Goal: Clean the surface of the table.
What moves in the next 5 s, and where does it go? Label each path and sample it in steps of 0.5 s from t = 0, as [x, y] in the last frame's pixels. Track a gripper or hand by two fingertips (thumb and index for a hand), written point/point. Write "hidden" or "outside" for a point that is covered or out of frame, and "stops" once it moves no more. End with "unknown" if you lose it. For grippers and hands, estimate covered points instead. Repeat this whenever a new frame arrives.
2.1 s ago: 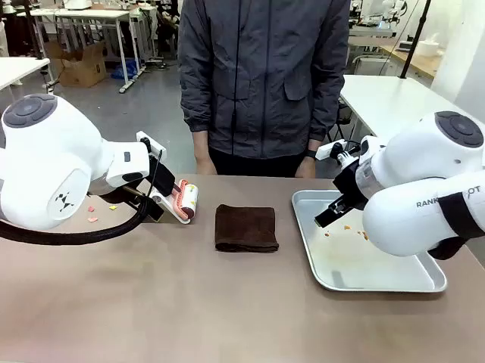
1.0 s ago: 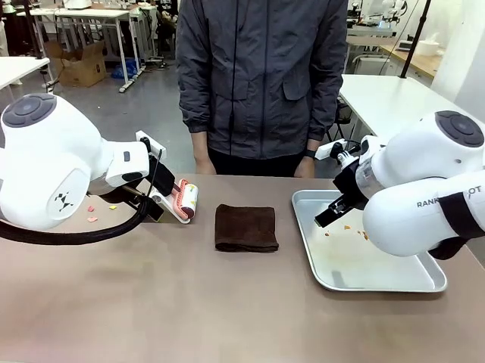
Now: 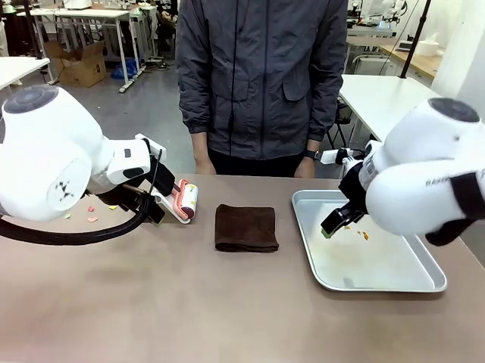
robot's left gripper: [159, 225]/[131, 210] [152, 212]/[122, 210] [57, 164]/[38, 180] [14, 158]/[5, 187] [23, 152]/[16, 186] [19, 153]/[12, 187] [58, 136]/[44, 164] [117, 147]/[95, 165] [157, 158]/[132, 172] [162, 159]/[135, 171] [162, 162]/[136, 175]
robot's right gripper: [351, 222]/[324, 234] [377, 226]/[351, 223] [456, 192]/[446, 167] outside outside outside [459, 184]/[447, 160] [366, 181]/[343, 171] [295, 217]/[263, 210] [274, 236]/[242, 228] [270, 230]/[240, 221]

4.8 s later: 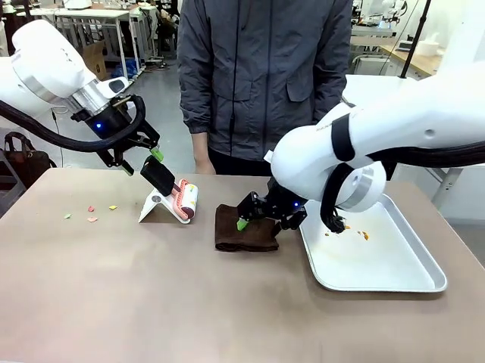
pink lint roller with black handle: [173, 189] [173, 189] [173, 189] [173, 189] [173, 189] [173, 189] [173, 189] [173, 189] [174, 189] [176, 187] [185, 178]
robot's left gripper: [162, 161]/[135, 174] [163, 163]/[137, 175] [164, 163]/[137, 176] [164, 163]/[137, 176] [163, 166]/[137, 180] [168, 165]/[142, 180] [168, 174]/[151, 182] [167, 173]/[157, 179] [166, 175]/[160, 178] [167, 174]/[161, 177] [176, 164]/[171, 168]
robot's right gripper: [271, 236]/[240, 227] [275, 225]/[246, 217] [279, 224]/[250, 216] [279, 225]/[249, 216] [286, 219]/[256, 214] [276, 224]/[246, 218] [272, 229]/[250, 225] [266, 227]/[254, 225] [260, 226]/[257, 226] [259, 226]/[256, 225] [241, 212]/[239, 211]

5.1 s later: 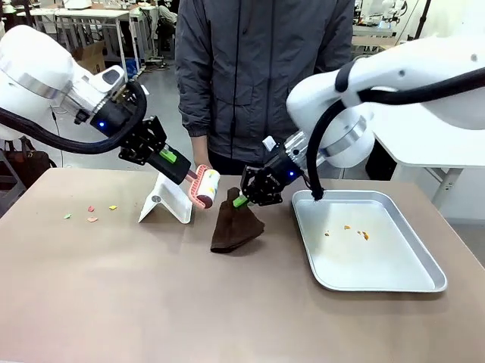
pink lint roller with black handle: [186, 176] [127, 167] [73, 170] [64, 174] [58, 181] [8, 136] [2, 119] hidden hidden hidden hidden
brown cloth: [236, 225] [245, 224] [254, 224] [261, 228] [295, 206] [369, 185] [420, 186] [436, 194] stops
hand on the right: outside outside outside [297, 186]/[303, 195] [297, 186]/[303, 195] [296, 186]/[302, 195] [295, 185]/[301, 194] [295, 185]/[301, 194] [298, 181]/[307, 192] [307, 171]/[322, 184] [315, 161]/[337, 177]
robot's left gripper: [175, 162]/[170, 167] [110, 152]/[108, 159] [42, 164]/[43, 173] [42, 165]/[43, 173] [40, 173]/[42, 182] outside outside outside stops
robot's right gripper: [237, 208]/[235, 206] [245, 208]/[244, 205] [260, 203]/[259, 200] [260, 206]/[259, 203] [292, 189]/[291, 186] [368, 163]/[369, 159] [435, 166]/[436, 163] [442, 178]/[443, 174] stops

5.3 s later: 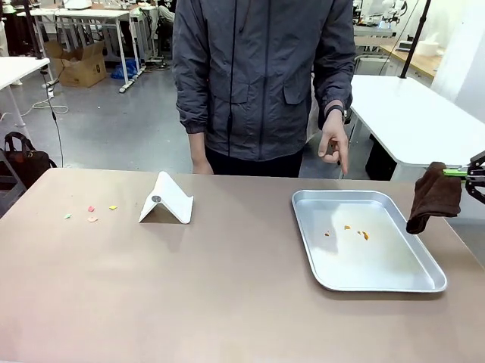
brown cloth: [435, 197] [435, 197] [423, 203] [397, 219] [376, 232] [366, 234] [344, 239] [344, 240] [357, 233] [354, 217] [367, 198]
hand on the left: [211, 180]/[205, 190] [213, 179]/[207, 189] [218, 178]/[211, 188] [223, 178]/[216, 188] [227, 178]/[221, 188] [216, 179]/[209, 189] [206, 182]/[200, 192] [203, 188]/[197, 198] [201, 185]/[194, 195] [210, 182]/[204, 192] [224, 181]/[217, 191]
hand on the right: [321, 155]/[346, 173] [321, 154]/[345, 173] [323, 152]/[346, 171] [322, 150]/[344, 169] [319, 150]/[338, 168] [301, 178]/[310, 184] [300, 177]/[307, 184] [302, 181]/[309, 188] [302, 178]/[309, 185] [300, 179]/[308, 188] [312, 182]/[318, 191]
robot's right gripper: [442, 178]/[443, 175] [442, 178]/[443, 175] [433, 183]/[433, 180] [393, 203]/[392, 201] [373, 221]/[371, 219] [354, 226]/[352, 225] [327, 232]/[325, 231] [329, 243]/[327, 241] [351, 226]/[349, 225] [352, 207]/[351, 204] [374, 178]/[374, 175]

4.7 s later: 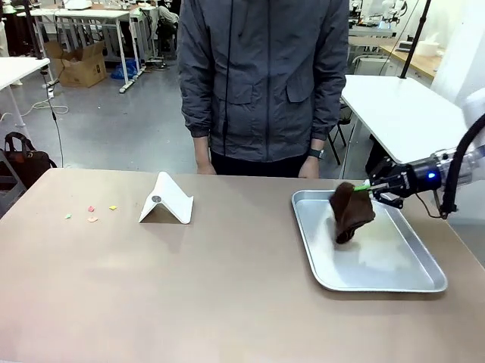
pink lint roller with black handle: hidden hidden hidden hidden hidden hidden hidden hidden [2, 175] [14, 203] [20, 207]
brown cloth: [352, 210] [383, 193] [416, 192] [429, 202] stops
hand on the left: [215, 181]/[208, 191] [225, 180]/[218, 190] stops
hand on the right: [299, 181]/[307, 190] [312, 183]/[318, 192] stops
robot's right gripper: [354, 195]/[353, 193] [393, 170]/[393, 166] [432, 167]/[432, 164] [436, 187]/[435, 184] stops

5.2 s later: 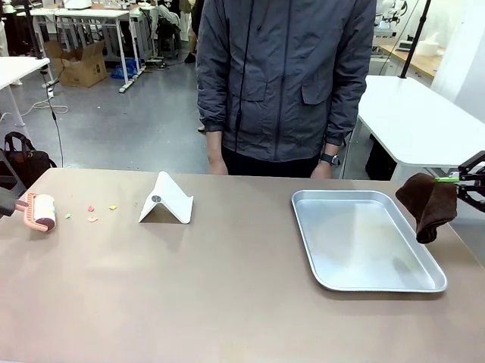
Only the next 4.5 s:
pink lint roller with black handle: [22, 207] [38, 203] [55, 198] [78, 194] [96, 192] [91, 188] [35, 178] [8, 202] stops
robot's left gripper: outside [13, 196]/[7, 202] [39, 191]/[34, 197] [68, 187]/[62, 192] [91, 185]/[85, 190] [79, 179]/[76, 185] outside outside stops

